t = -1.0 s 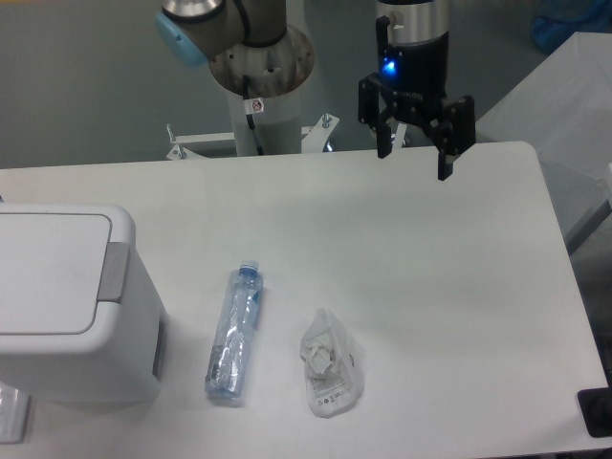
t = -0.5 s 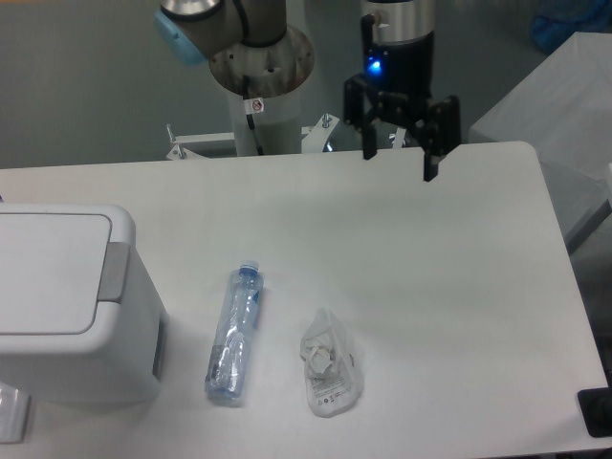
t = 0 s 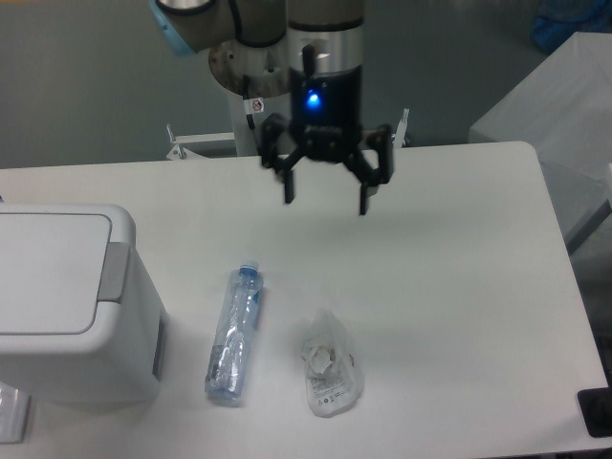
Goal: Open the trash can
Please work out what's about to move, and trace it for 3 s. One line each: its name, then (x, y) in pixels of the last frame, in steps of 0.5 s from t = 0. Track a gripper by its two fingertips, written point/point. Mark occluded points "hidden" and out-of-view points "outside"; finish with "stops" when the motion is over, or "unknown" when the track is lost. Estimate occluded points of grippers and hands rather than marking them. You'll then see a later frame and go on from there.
gripper: (363, 207)/(296, 196) (273, 262)/(196, 257) (225, 281)/(146, 277) (202, 282)/(124, 277) (197, 289)/(121, 284) stops

